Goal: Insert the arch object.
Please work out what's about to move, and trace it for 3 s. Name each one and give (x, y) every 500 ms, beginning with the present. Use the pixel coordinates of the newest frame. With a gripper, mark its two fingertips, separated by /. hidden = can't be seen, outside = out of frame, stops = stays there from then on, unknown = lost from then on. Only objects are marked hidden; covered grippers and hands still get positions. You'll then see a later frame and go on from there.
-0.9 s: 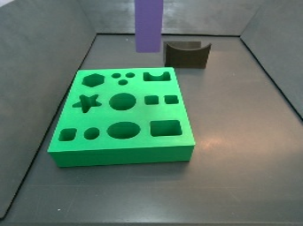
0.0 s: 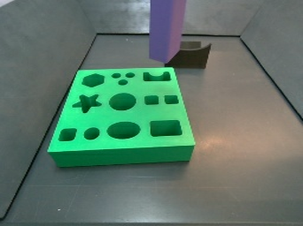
purple arch block: (167, 17) (173, 19) (176, 23) (171, 31) (162, 38) (161, 43) (163, 48)
gripper: outside outside outside (176, 16)/(172, 9) (163, 27)/(162, 20) (164, 30)/(162, 22) (166, 39)/(165, 31)

